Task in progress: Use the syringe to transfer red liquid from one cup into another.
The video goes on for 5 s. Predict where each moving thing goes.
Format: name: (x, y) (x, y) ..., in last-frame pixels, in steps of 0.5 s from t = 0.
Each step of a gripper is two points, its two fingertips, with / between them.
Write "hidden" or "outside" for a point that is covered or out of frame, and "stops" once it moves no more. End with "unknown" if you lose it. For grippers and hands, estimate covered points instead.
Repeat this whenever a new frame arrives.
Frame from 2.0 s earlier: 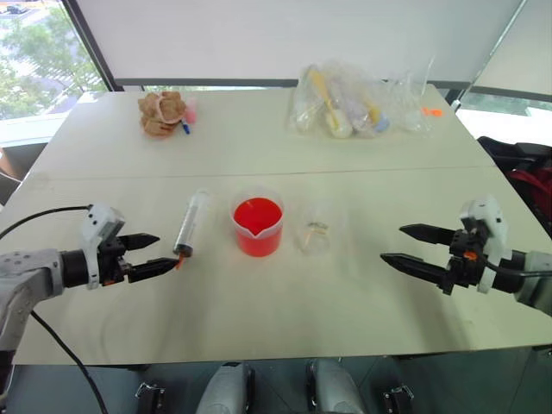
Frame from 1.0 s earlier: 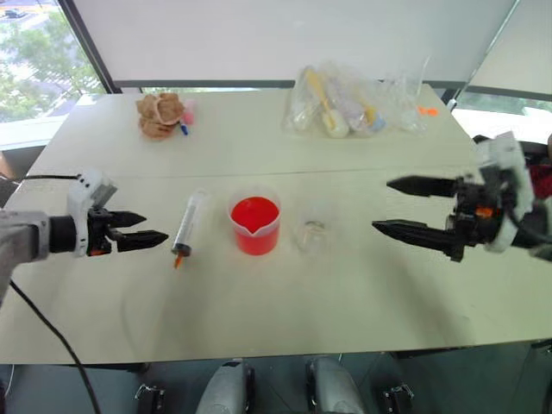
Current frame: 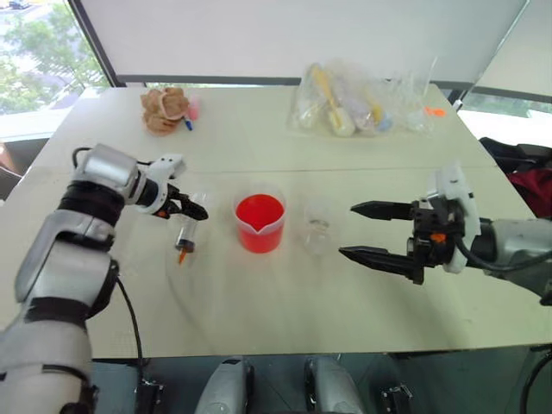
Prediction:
clear syringe with orange tip: (190, 226) (182, 221) (179, 115) (272, 97) (286, 146) (282, 148) (272, 162) (269, 161) (266, 158) (264, 148) (276, 151)
left gripper: (201, 213)/(208, 217) (198, 205)/(204, 210) (191, 97)/(199, 100) (278, 76)/(293, 87) (289, 127)/(306, 148) (285, 127)/(304, 149) (271, 140)/(292, 160) (266, 142)/(287, 160) (262, 140)/(284, 158) (259, 135)/(280, 153) (268, 141)/(290, 158)
right gripper: (350, 209)/(338, 249) (353, 210)/(338, 248) (398, 173)/(375, 204) (435, 33)/(383, 89) (375, 24)/(331, 84) (327, 54)/(290, 111) (321, 72)/(288, 124) (282, 112)/(279, 120) (280, 107)/(277, 115) (280, 92)/(277, 100) (323, 54)/(292, 97)

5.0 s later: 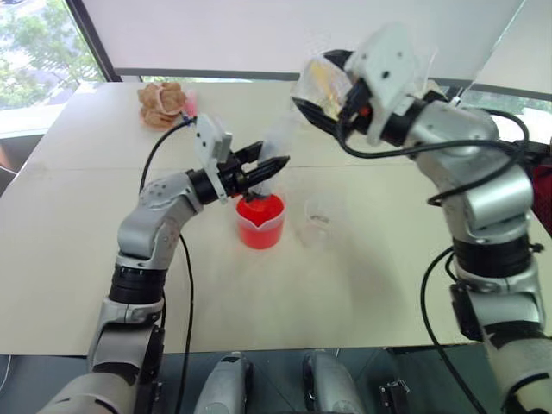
clear syringe with orange tip: (276, 151) (268, 129) (347, 94) (365, 128) (360, 137) (366, 144) (359, 149) (360, 154) (356, 161) (370, 127) (271, 53)
left gripper: (268, 141)/(290, 158) (260, 116)/(284, 133) (338, 78)/(369, 98) (358, 111)/(387, 132) (353, 124)/(380, 144) (361, 131)/(387, 152) (355, 133)/(381, 153) (356, 135)/(382, 154) (354, 136)/(379, 154) (367, 98)/(402, 116) (270, 16)/(290, 20)
right gripper: (323, 54)/(292, 97) (394, 61)/(362, 95) (467, 28)/(421, 65) (483, 11)/(432, 58) (442, 31)/(397, 79) (426, 50)/(393, 90) (393, 80)/(389, 92) (390, 89)/(385, 99) (382, 104)/(376, 112) (405, 119)/(369, 163) (481, 123)/(440, 138)

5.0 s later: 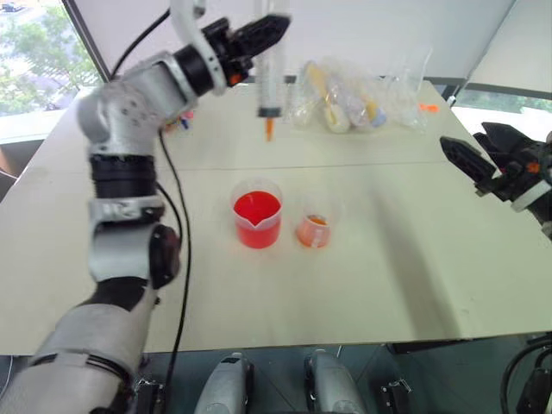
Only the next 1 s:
clear syringe with orange tip: (271, 53) (191, 210) (193, 231)
left gripper: (270, 16)/(290, 20) (200, 188)/(208, 194) (216, 204)/(223, 210)
right gripper: (481, 123)/(440, 138) (398, 201)/(379, 226) (387, 204)/(373, 232)

